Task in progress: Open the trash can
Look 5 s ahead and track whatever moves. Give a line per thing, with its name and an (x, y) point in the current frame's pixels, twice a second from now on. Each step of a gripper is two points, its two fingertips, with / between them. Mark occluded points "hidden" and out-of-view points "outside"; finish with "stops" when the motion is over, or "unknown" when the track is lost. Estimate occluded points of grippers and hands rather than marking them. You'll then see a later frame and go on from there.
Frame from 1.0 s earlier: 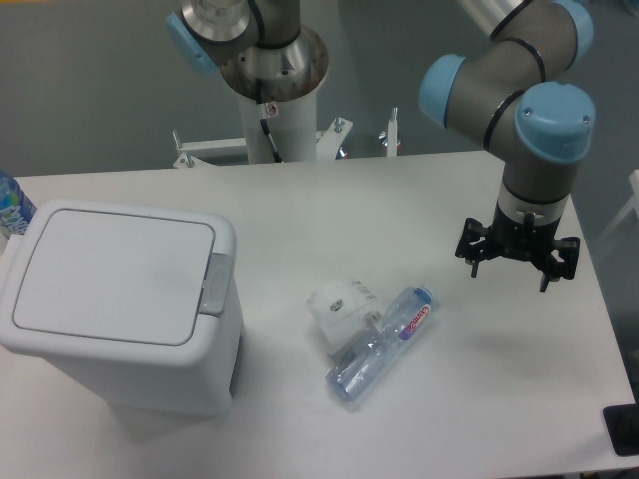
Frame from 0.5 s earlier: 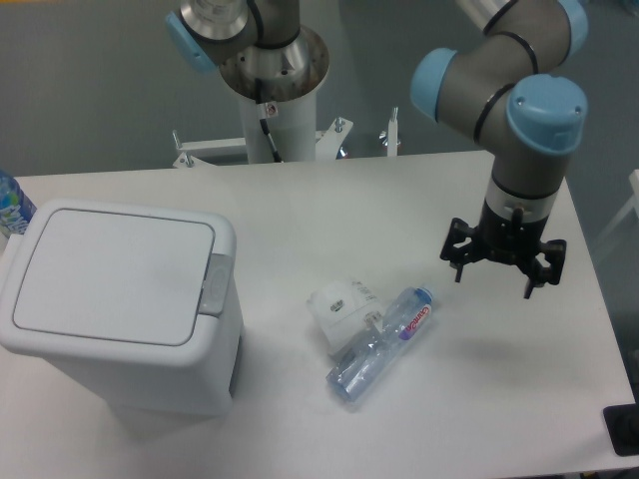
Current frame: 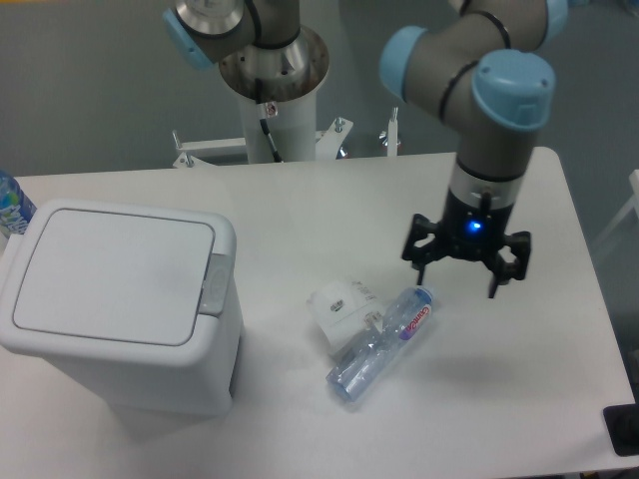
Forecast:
white trash can lid: (114, 275) (114, 275) (114, 275) (114, 275) (114, 275) (114, 275) (114, 275) (80, 258) (27, 230) stops
gripper: (491, 293)/(424, 282) (423, 297)/(352, 288) (337, 302)/(261, 287) (326, 308)/(253, 293) (310, 311)/(238, 296) (301, 311)/(230, 296) (298, 312)/(226, 297) (297, 312)/(226, 297) (298, 311)/(226, 295) (395, 307)/(322, 298) (501, 293)/(432, 293)

